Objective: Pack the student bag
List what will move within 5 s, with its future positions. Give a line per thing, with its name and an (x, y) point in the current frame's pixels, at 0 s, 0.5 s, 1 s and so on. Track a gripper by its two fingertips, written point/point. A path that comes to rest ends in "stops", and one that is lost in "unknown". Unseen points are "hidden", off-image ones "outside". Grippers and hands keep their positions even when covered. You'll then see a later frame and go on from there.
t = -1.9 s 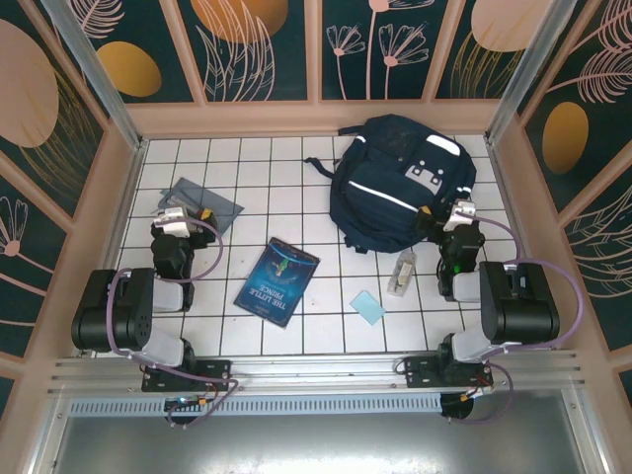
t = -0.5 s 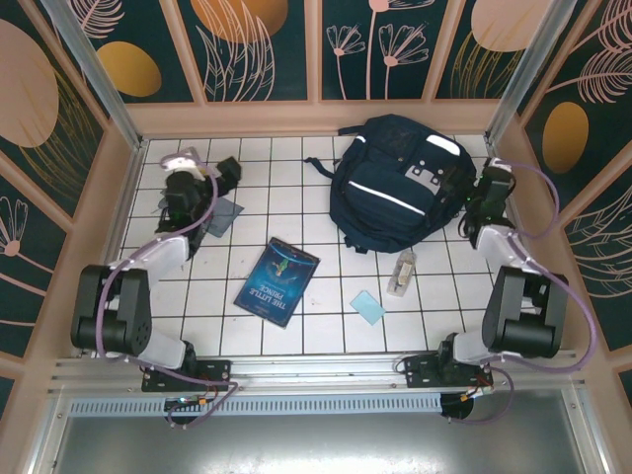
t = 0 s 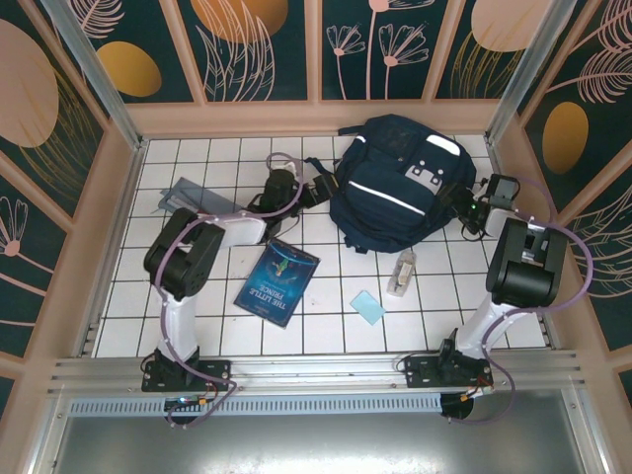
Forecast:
navy blue backpack: (400, 183) (400, 182) (380, 182) (359, 187) (354, 188) (354, 188) (358, 187) (364, 186) (368, 185) (366, 182) (364, 180)
robot's left gripper: (309, 192)/(331, 182) (332, 200)/(344, 194) (325, 214)/(325, 213) (357, 236)/(371, 231) (306, 195)/(331, 189) (289, 214)/(310, 200) (309, 198)/(309, 197) (319, 189)/(319, 189) (323, 192)/(324, 192) (322, 190)/(322, 189) (323, 183)/(323, 183)
robot's right gripper: (443, 196)/(461, 215) (431, 196)/(444, 212) (401, 180)/(416, 192) (382, 153)/(403, 165) (399, 189)/(423, 202) (384, 202)/(408, 215) (365, 209)/(386, 220) (320, 226)/(332, 231) (319, 222)/(338, 228) (327, 213)/(339, 216) (342, 213)/(343, 213)

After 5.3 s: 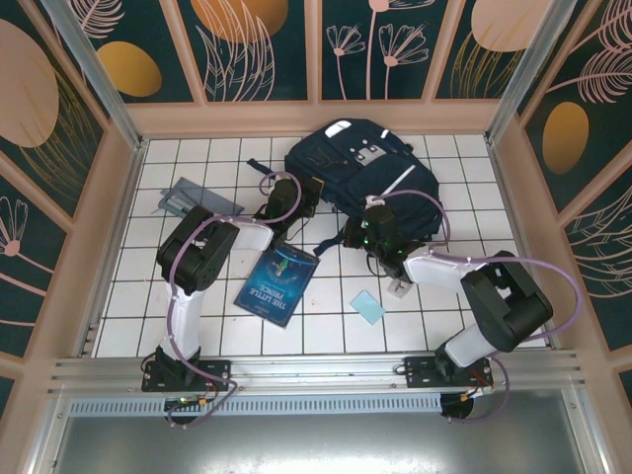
robot's left gripper: (319, 183)/(320, 183) (323, 185)/(323, 185) (323, 179)/(323, 178) (323, 176)/(323, 175) (324, 176)/(324, 175) (329, 179)/(329, 179) (330, 179)/(330, 179) (330, 183)/(331, 183) (323, 183)/(323, 183) (322, 182)/(322, 181) (290, 182)/(302, 159)
robot's right gripper: (349, 225)/(349, 225) (334, 227)/(348, 229) (332, 203)/(348, 205) (330, 193)/(343, 196) (327, 193)/(338, 198) (325, 194)/(335, 199) (335, 198)/(335, 198) (341, 209)/(341, 209) (366, 225)/(367, 225) (379, 234)/(380, 234) (328, 233)/(328, 233)

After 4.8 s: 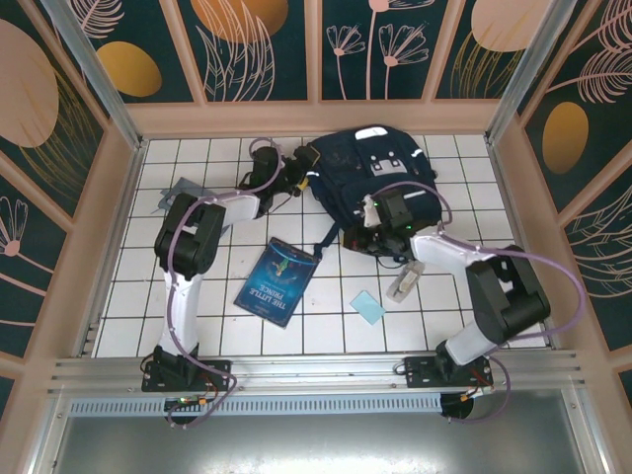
navy blue backpack: (374, 185) (361, 181) (360, 184) (356, 183) (350, 180) (342, 178) (336, 178) (330, 178) (325, 179) (322, 181) (320, 181)
small clear plastic case: (406, 280) (398, 293) stops
robot's left gripper: (307, 177)/(316, 156) (287, 196)/(297, 175) (318, 190)/(319, 188) (313, 193)/(313, 193) (303, 189)/(304, 189) (273, 180)/(289, 160) (260, 214)/(275, 191) (294, 210)/(294, 207) (290, 217)/(291, 214) stops
robot's right gripper: (344, 242)/(344, 242) (314, 212)/(315, 213) (315, 219)/(315, 219) (347, 240)/(348, 240) (389, 228)/(389, 228) (335, 230)/(336, 230) (306, 195)/(306, 195) (308, 218)/(308, 218) (364, 238)/(365, 239) (352, 232)/(356, 233) (313, 235)/(325, 234)

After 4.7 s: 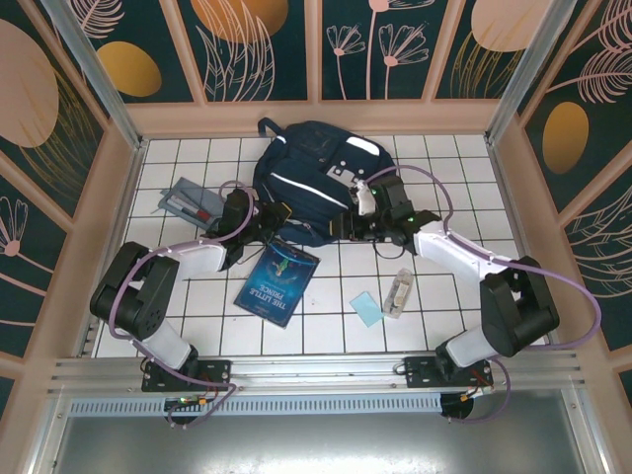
navy blue backpack: (320, 182) (320, 181) (321, 181) (323, 182) (331, 184) (332, 182) (352, 178) (366, 180) stops
robot's left gripper: (287, 215)/(289, 211) (288, 213)/(290, 210) (286, 212)/(288, 209) (288, 213)/(290, 209) (293, 211)/(295, 208) (295, 206)/(297, 203) (335, 214)/(340, 199) (314, 222)/(337, 207) (246, 249)/(274, 235) (242, 275)/(268, 263) (247, 281)/(266, 268)
robot's right gripper: (331, 229)/(340, 229) (307, 233)/(318, 232) (305, 232)/(311, 232) (319, 240)/(319, 240) (371, 239)/(371, 239) (389, 211)/(399, 216) (408, 201)/(430, 216) (374, 242)/(395, 255) (311, 269)/(333, 274) (288, 266)/(310, 273) (278, 237)/(301, 241)

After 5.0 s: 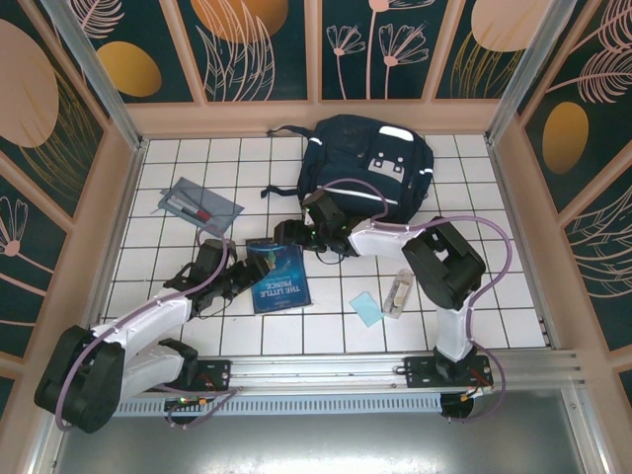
blue Little Prince book: (278, 275) (278, 274) (277, 273) (276, 271) (278, 259) (289, 231) (300, 204) (307, 194) (315, 189) stops
robot's left gripper: (247, 281)/(266, 268) (247, 285)/(257, 278) (251, 282)/(257, 278) (251, 282)/(257, 278) (253, 277)/(262, 270) (255, 237)/(275, 222) (301, 195)/(305, 191) (301, 196)/(306, 190) (293, 191)/(305, 180) (296, 195)/(308, 184) (307, 186)/(307, 185)
robot's right gripper: (278, 237)/(301, 241) (288, 278)/(309, 278) (285, 278)/(305, 279) (287, 276)/(302, 279) (283, 275)/(285, 276) (305, 225)/(307, 226) (310, 213)/(312, 214) (316, 213)/(317, 213) (332, 202)/(333, 202) (331, 204)/(332, 204) (329, 206)/(330, 207)

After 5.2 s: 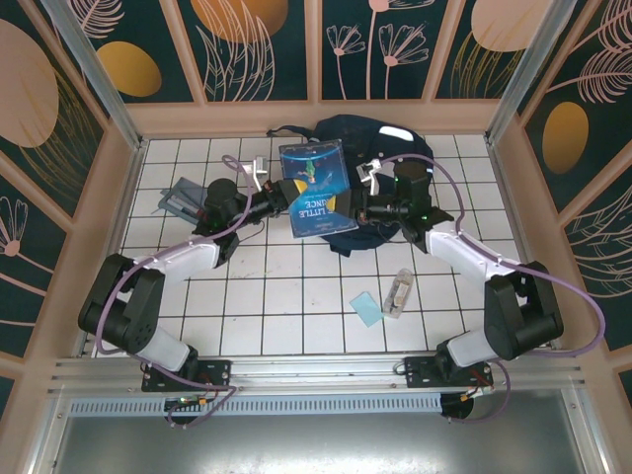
navy blue backpack: (364, 181) (364, 181) (364, 181) (364, 181) (364, 181) (364, 181) (364, 181) (366, 187) (370, 193) (366, 186) (364, 185)
blue Little Prince book: (319, 189) (311, 179) (341, 183) (390, 193) (440, 203) (446, 204) (444, 204) (451, 195) (458, 176) (420, 200) (384, 203)
robot's left gripper: (304, 186)/(305, 185) (291, 175)/(291, 174) (304, 181)/(304, 171) (316, 162)/(342, 163) (343, 184)/(361, 200) (347, 200)/(362, 220) (348, 206)/(356, 218) (368, 205)/(368, 206) (376, 146)/(376, 146) (376, 139)/(376, 138) (378, 144)/(379, 144)
robot's right gripper: (328, 205)/(332, 207) (316, 206)/(325, 215) (328, 189)/(329, 190) (437, 180)/(439, 182) (449, 217)/(450, 219) (446, 217)/(447, 220) (446, 216)/(447, 218) (449, 213)/(450, 216) (467, 195)/(469, 197) (431, 227)/(432, 230) (388, 216)/(389, 218)

